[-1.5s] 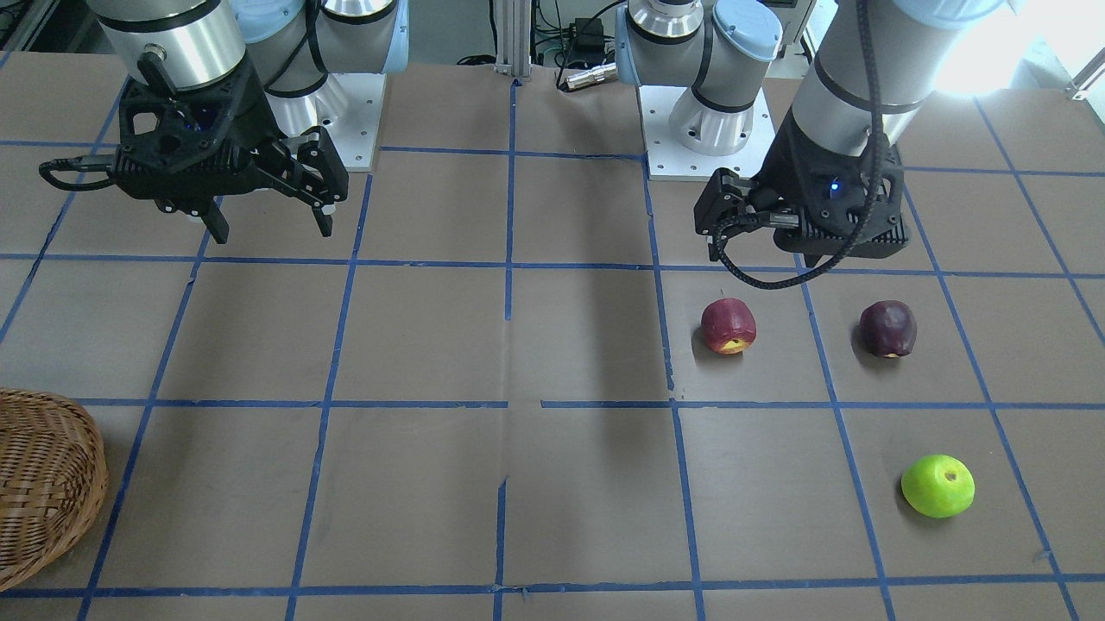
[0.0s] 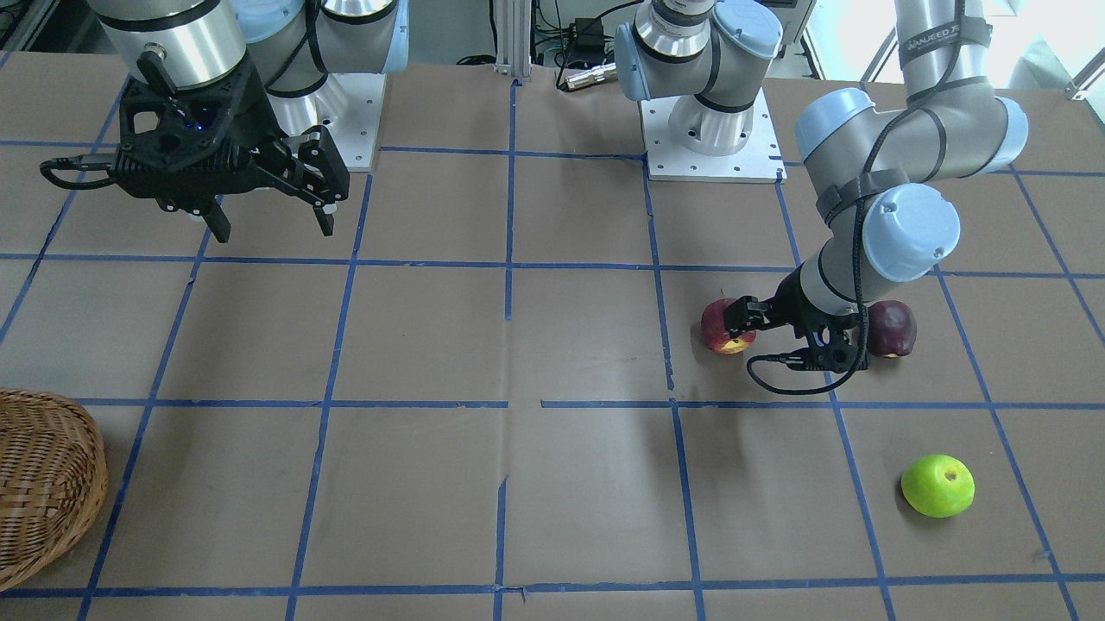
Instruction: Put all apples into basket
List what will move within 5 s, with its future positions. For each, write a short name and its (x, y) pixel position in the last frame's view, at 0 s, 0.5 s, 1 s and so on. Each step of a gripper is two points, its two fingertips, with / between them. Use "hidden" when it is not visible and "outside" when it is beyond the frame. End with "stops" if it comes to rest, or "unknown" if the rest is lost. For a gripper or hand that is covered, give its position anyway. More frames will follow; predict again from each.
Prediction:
red apple: (727, 326) (727, 326) (720, 327) (612, 345) (504, 363) (484, 373) (478, 382) (473, 390) (473, 390) (473, 390) (382, 404)
robot's left gripper: (791, 332)/(732, 332) (760, 324)/(706, 323) (757, 327)/(704, 324) (693, 339)/(646, 334) (532, 355)/(482, 346) (502, 385)/(442, 375) (626, 398)/(558, 391) (838, 381)/(770, 369) (925, 344)/(864, 332) (944, 333)/(888, 324) (927, 329)/(874, 327)
robot's right gripper: (326, 230)/(232, 236) (326, 229)/(231, 236) (326, 229)/(232, 235) (326, 229)/(232, 235) (326, 229)/(232, 236) (326, 229)/(232, 236) (327, 234)/(233, 241) (406, 297)/(323, 309) (484, 363)/(416, 374) (496, 385)/(435, 394) (494, 390)/(437, 399)

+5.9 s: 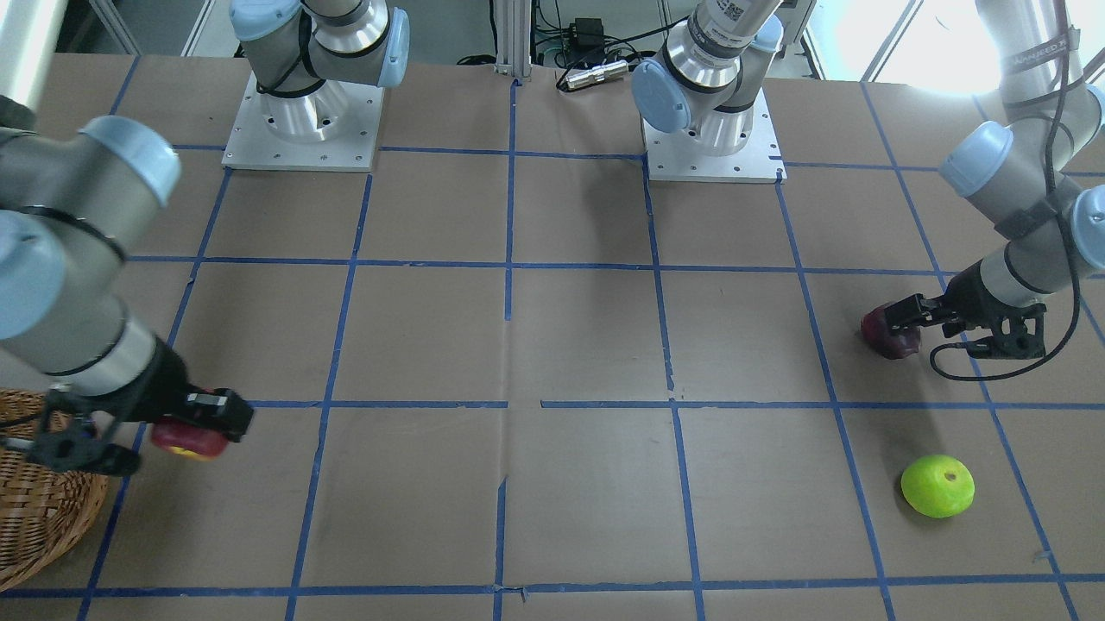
red apple: (190, 433) (92, 460) (1, 486) (23, 508) (21, 520) (17, 531) stops
dark purple apple: (889, 330) (887, 330) (886, 331) (884, 331) (881, 335) (873, 340) (738, 354) (602, 368) (501, 379) (495, 385) (488, 390)
robot's left gripper: (941, 333)/(888, 332) (927, 334)/(875, 333) (929, 335)/(878, 334) (920, 335)/(870, 336) (894, 339)/(846, 340) (890, 338)/(844, 338) (793, 349)/(743, 339) (603, 361)/(550, 350) (522, 379)/(470, 364) (533, 382)/(473, 366) (665, 380)/(601, 376)
robot's right gripper: (255, 432)/(197, 424) (69, 460)/(6, 462) (24, 472)/outside (19, 439)/outside (70, 418)/outside (193, 363)/(105, 375) (308, 270)/(216, 272) (327, 251)/(237, 255) (331, 259)/(242, 263) (355, 273)/(271, 280) (405, 285)/(326, 294)

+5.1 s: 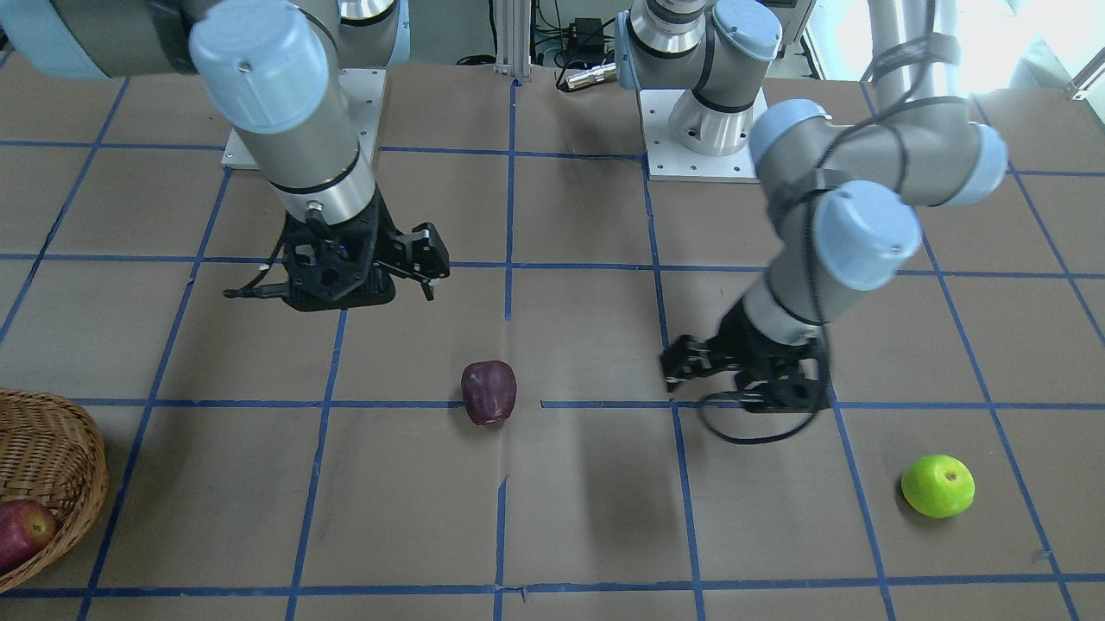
dark purple apple: (487, 392) (484, 392) (483, 393) (482, 394) (410, 404) (234, 426) (93, 443) hidden hidden hidden hidden
green apple: (937, 486) (937, 486) (937, 486) (937, 486) (918, 484) (869, 477) (808, 466) (693, 442) (578, 418) (482, 398) (483, 398)
robot's left gripper: (730, 385)/(667, 385) (966, 422)/(899, 421) (1001, 481)/(932, 470) (994, 501)/(927, 485) (968, 507)/(906, 490) (960, 501)/(905, 487) (797, 483)/(736, 469) (574, 450)/(515, 440) (511, 415)/(453, 404) (533, 422)/(467, 411) (696, 437)/(625, 430)
robot's right gripper: (428, 293)/(350, 302) (501, 341)/(434, 352) (511, 374)/(449, 384) (511, 383)/(451, 392) (498, 388)/(446, 396) (336, 425)/(277, 420) (89, 445)/(28, 437) outside outside outside (42, 455)/outside

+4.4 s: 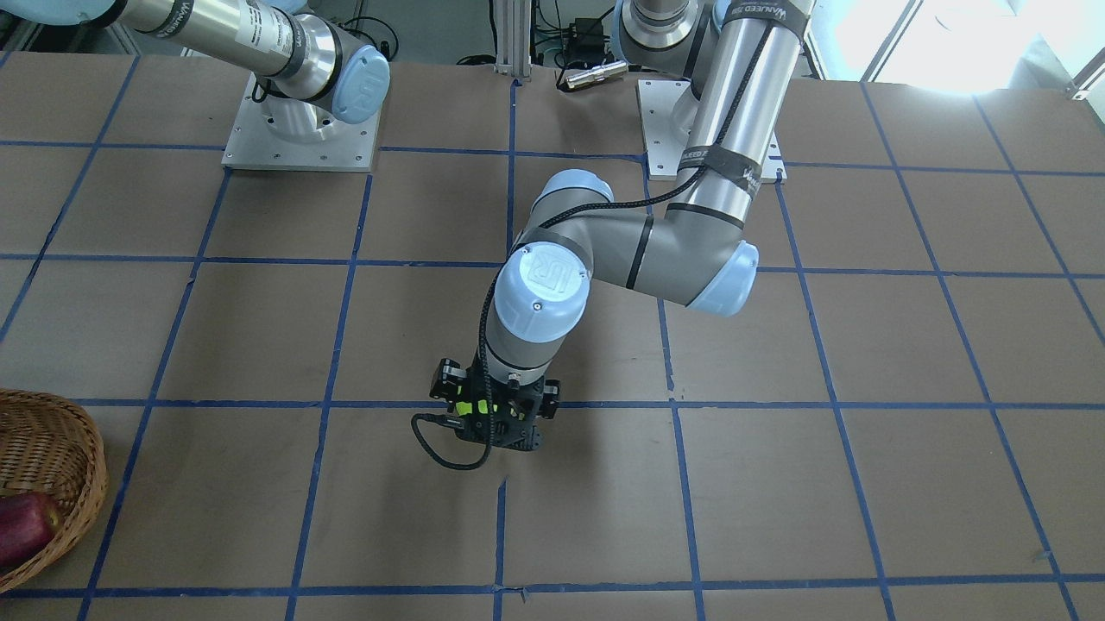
green apple: (482, 398) (483, 398) (485, 398) (486, 399) (487, 400) (471, 408) (444, 422) hidden hidden hidden hidden
robot's left gripper: (522, 418)/(457, 406) (673, 439)/(603, 431) (753, 405)/(678, 400) (791, 361)/(714, 356) (805, 309)/(726, 304) (813, 279)/(731, 274) (785, 286)/(705, 287) (780, 282)/(700, 284) stops
robot's right gripper: outside (4, 464)/outside (263, 420)/(184, 431) (469, 402)/(398, 405) (519, 388)/(457, 393) (509, 401)/(449, 403) (482, 422)/(423, 421) (218, 456)/(147, 453) (8, 467)/outside outside outside

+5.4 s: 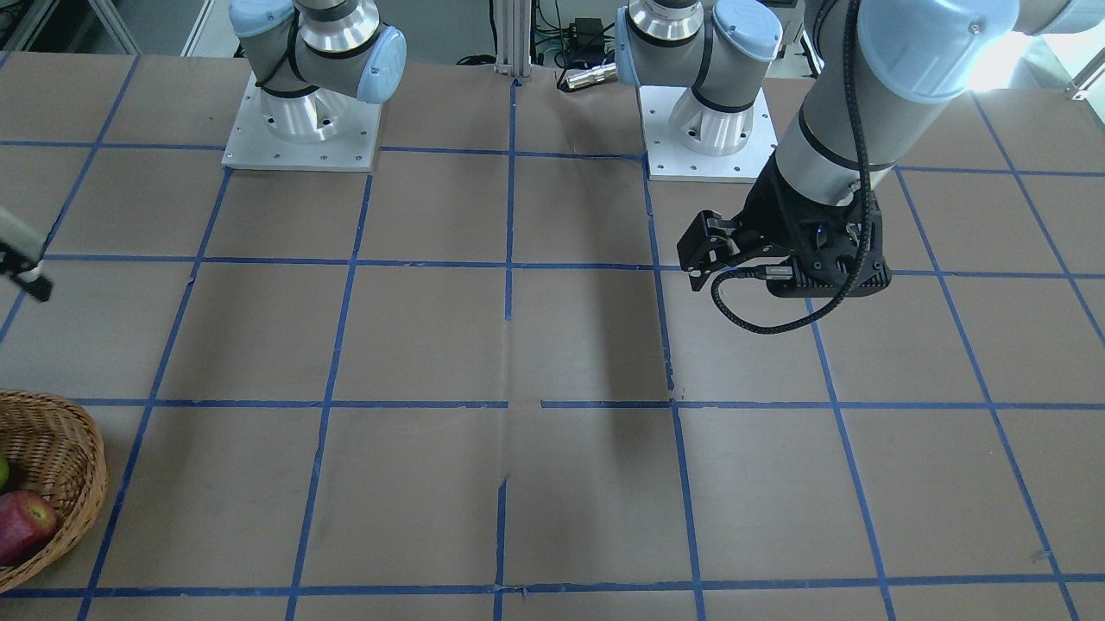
robot's right gripper: (44, 300)/outside (291, 218)/(198, 226) (336, 252)/(250, 257) (330, 254)/(241, 258) (326, 249)/(238, 252) stops

